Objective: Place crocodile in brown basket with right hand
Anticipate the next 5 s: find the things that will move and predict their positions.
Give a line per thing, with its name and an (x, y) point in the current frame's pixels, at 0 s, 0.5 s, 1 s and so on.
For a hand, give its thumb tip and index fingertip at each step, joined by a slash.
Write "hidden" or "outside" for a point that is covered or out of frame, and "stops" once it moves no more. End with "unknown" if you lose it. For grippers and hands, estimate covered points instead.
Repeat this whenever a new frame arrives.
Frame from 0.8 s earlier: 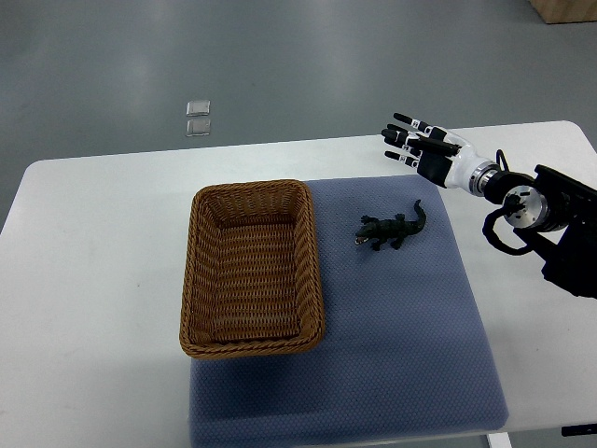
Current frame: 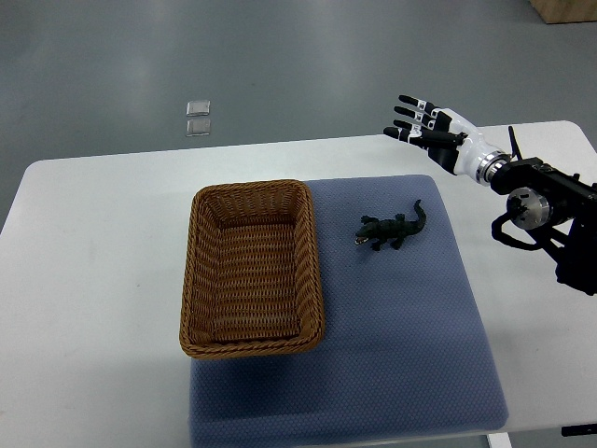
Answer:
dark green toy crocodile: (392, 229) (392, 229) (392, 229) (392, 229) (392, 229) (392, 229) (392, 229) (393, 230) (393, 232) (386, 223) (379, 210)
white and black five-fingered robot hand: (385, 132)/(399, 97) (369, 140)/(379, 91) (365, 176)/(352, 121) (367, 212)/(330, 156) (391, 238)/(338, 195) (398, 249)/(343, 213) (395, 248)/(343, 214) (394, 248)/(354, 227) (396, 244)/(360, 232) (391, 229)/(356, 219) (385, 213)/(349, 205)

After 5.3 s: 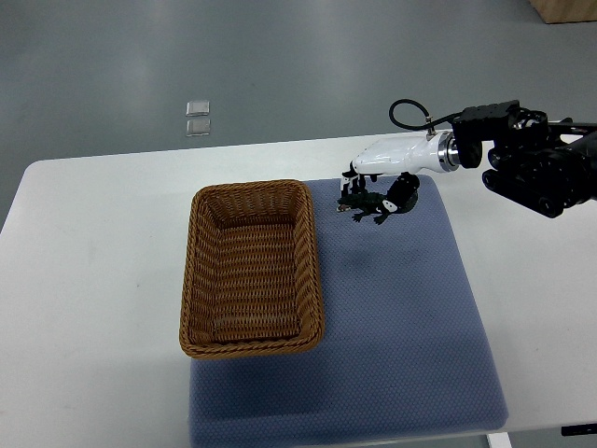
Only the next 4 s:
dark green toy crocodile: (374, 202) (312, 187) (267, 212) (269, 222) (264, 230) (255, 247) (251, 254) stops
white and black five-fingered robot hand: (381, 204)/(344, 196) (318, 187)/(281, 180) (274, 211)/(232, 208) (276, 221)/(235, 216) (273, 229)/(227, 219) (269, 234)/(202, 205) (292, 217)/(227, 184) (333, 185)/(286, 157) (375, 152)/(344, 130)

